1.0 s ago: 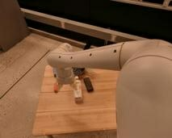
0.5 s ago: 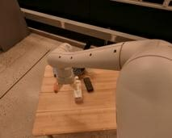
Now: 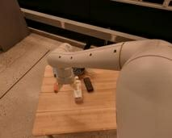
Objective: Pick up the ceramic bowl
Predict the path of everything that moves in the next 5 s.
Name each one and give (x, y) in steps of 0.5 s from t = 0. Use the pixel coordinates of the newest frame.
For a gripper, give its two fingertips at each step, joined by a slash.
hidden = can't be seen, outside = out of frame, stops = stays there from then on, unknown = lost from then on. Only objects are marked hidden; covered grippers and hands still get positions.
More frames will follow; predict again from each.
robot's right gripper: (60, 91)/(77, 89) (60, 91)/(77, 89) (60, 91)/(77, 89) (60, 81)/(76, 77) (61, 71)/(77, 66) (64, 70)/(79, 65) (67, 67)/(81, 61) (64, 64)/(77, 60) (63, 66)/(74, 61) (62, 69)/(73, 63) (61, 70)/(72, 65)

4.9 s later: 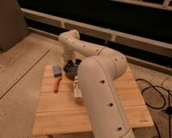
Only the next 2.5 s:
black ceramic bowl: (74, 68) (74, 68) (74, 68) (75, 68) (76, 68) (77, 63)
robot's right gripper: (62, 69)/(73, 64) (60, 74)/(70, 68) (64, 77)/(74, 72) (64, 78)/(70, 74) (66, 74)/(67, 74) (66, 66)/(66, 66)

